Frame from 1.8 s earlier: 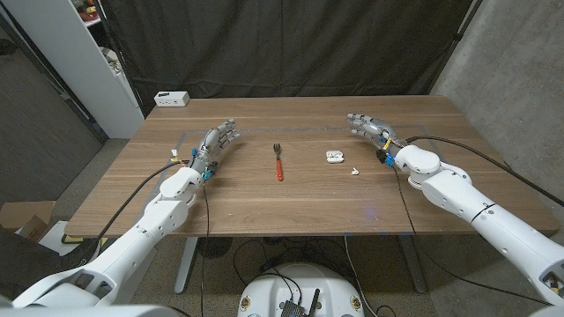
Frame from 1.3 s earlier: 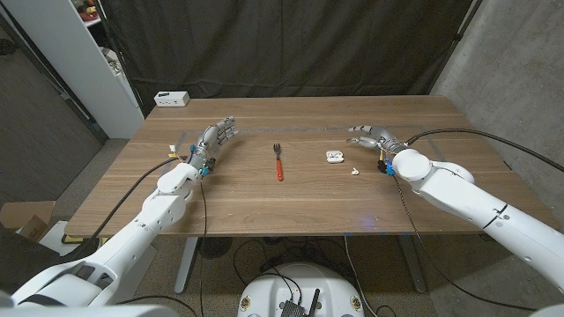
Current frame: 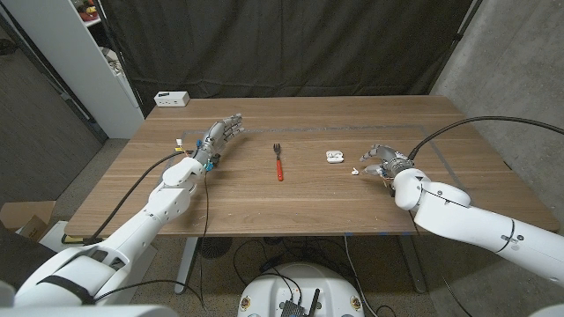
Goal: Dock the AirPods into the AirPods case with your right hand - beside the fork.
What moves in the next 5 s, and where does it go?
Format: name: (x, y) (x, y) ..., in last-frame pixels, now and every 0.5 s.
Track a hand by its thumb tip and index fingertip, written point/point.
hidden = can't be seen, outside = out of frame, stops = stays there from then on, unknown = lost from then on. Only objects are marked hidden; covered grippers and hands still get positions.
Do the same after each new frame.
white AirPod earbud: (355, 172) (355, 172) (355, 172) (355, 172) (354, 171) (352, 170) (346, 165) (340, 160) stops
right robot hand: (364, 170)/(360, 159) (359, 173)/(355, 165) (357, 173)/(354, 167) (356, 173)/(354, 169) (355, 173)/(354, 169) (354, 172)/(352, 168) (349, 167)/(347, 164) (345, 162)/(342, 159) (342, 163)/(340, 159) stops

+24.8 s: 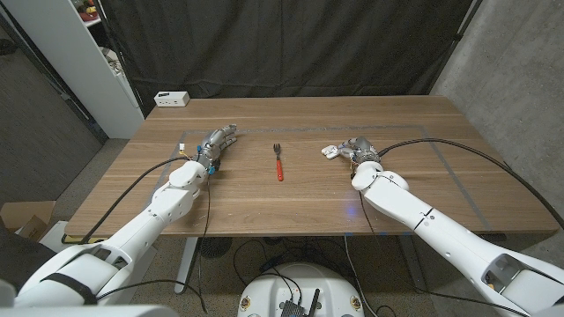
right robot hand: (338, 151)/(338, 146) (338, 151)/(338, 146) (337, 151)/(337, 146) (336, 151)/(336, 147) (335, 151)/(333, 147) (332, 153)/(329, 148) (326, 155)/(324, 149) (321, 157)/(322, 150) (324, 158)/(324, 152) (330, 159)/(328, 152) (330, 158)/(329, 149)

